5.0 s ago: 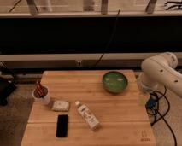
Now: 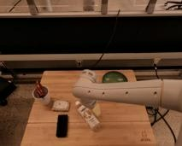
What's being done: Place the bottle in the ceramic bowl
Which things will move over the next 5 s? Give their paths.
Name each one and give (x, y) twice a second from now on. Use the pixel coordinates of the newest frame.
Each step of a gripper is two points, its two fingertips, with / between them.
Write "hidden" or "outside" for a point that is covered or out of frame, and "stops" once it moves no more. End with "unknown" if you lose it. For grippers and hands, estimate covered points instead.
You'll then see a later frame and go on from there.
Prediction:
clear plastic bottle with white label: (88, 116) (88, 116) (88, 116) (88, 116) (88, 116) (88, 116) (89, 116) (90, 116) (93, 116) (100, 113) (112, 108)
robot's right gripper: (97, 116)/(81, 103) (95, 115)/(82, 105) (97, 115)/(85, 107) (98, 115)/(78, 109) (96, 114)/(75, 114) (95, 112)/(75, 117) (96, 115)/(77, 119) (96, 116)/(81, 119) (93, 117)/(89, 118) (99, 114)/(98, 114) (111, 110)/(110, 109)

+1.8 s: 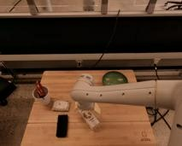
clear plastic bottle with white label: (88, 116) (88, 116) (88, 116) (89, 116) (91, 116) (96, 115) (107, 110) (115, 103) (121, 94) (121, 87) (120, 81)
robot's right gripper: (97, 114)/(76, 112) (95, 113)/(75, 116) (96, 113)/(76, 118) (98, 116)/(79, 119) (94, 117)/(86, 118) (95, 115)/(94, 116) (106, 112)/(105, 112) (119, 105)/(117, 105) (121, 97)/(120, 96) (121, 89)/(119, 89) (119, 83)/(117, 82)

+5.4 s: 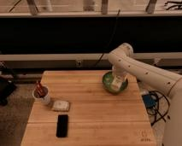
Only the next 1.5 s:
robot's right gripper: (119, 81)/(118, 80) (122, 80)/(115, 77) (125, 81)/(110, 74) (125, 81)/(111, 75)

